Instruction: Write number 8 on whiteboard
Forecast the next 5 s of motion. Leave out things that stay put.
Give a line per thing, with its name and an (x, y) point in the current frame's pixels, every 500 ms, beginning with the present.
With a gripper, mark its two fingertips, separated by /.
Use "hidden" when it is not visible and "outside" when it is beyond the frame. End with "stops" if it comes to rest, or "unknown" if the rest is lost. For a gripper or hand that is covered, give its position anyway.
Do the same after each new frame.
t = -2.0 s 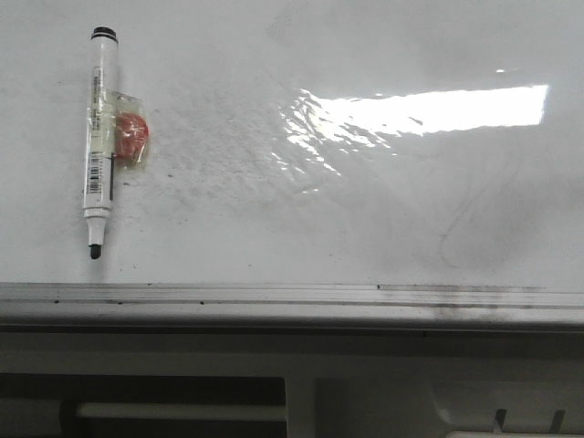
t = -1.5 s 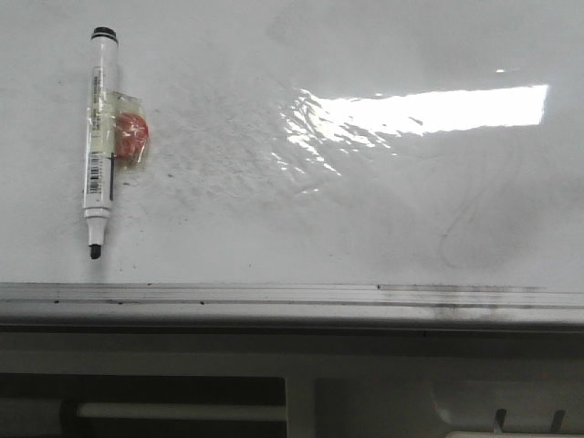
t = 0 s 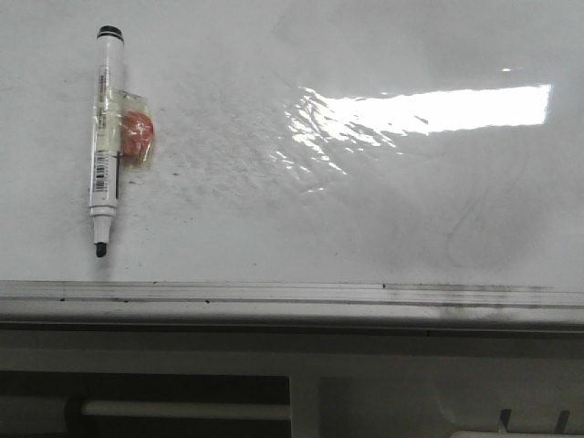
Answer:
white marker with taped red magnet: (105, 141) (105, 141) (105, 141) (108, 142) (167, 73) (175, 44) (178, 38) hidden hidden hidden (397, 5)
left gripper: outside (30, 135)/(0, 169) (101, 119)/(49, 153) (126, 185)/(98, 204) (170, 176)/(161, 166) (166, 198)/(175, 169) (167, 189)/(179, 159) outside outside outside outside
right gripper: outside outside outside outside outside (224, 38)/(255, 27) (113, 67)/(155, 64) outside outside outside outside

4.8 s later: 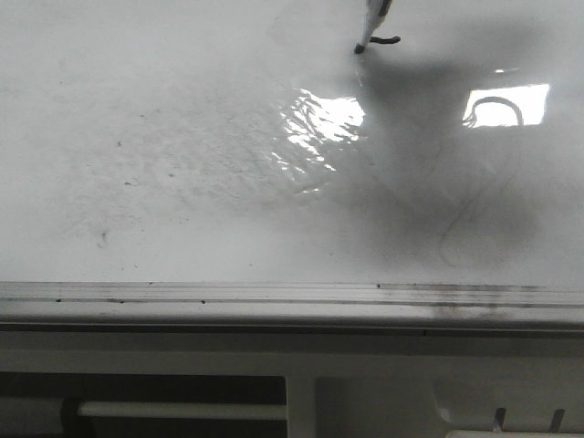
white marker with taped red magnet: (384, 4) (416, 7) (419, 6) (398, 19) (371, 70) (291, 109) (245, 116) (247, 103) (237, 99) (204, 85) (230, 103)
left gripper: outside outside outside outside (222, 2)/(217, 9) outside outside outside (235, 0)/(224, 2) (215, 0)/(205, 8) (250, 26)/(234, 40)
right gripper: outside outside outside (365, 25)/(392, 26) (337, 99)/(365, 95) (244, 162)/(278, 151) (194, 169)/(232, 156) (192, 154)/(230, 143) outside outside outside

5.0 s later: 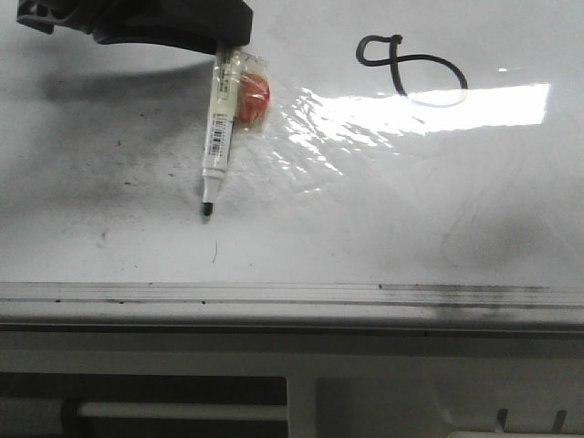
white marker with taped red magnet: (230, 103) (228, 88) (226, 105) stops
left gripper: (250, 26)/(234, 40) (272, 26)/(248, 39) outside outside outside outside outside outside outside outside outside

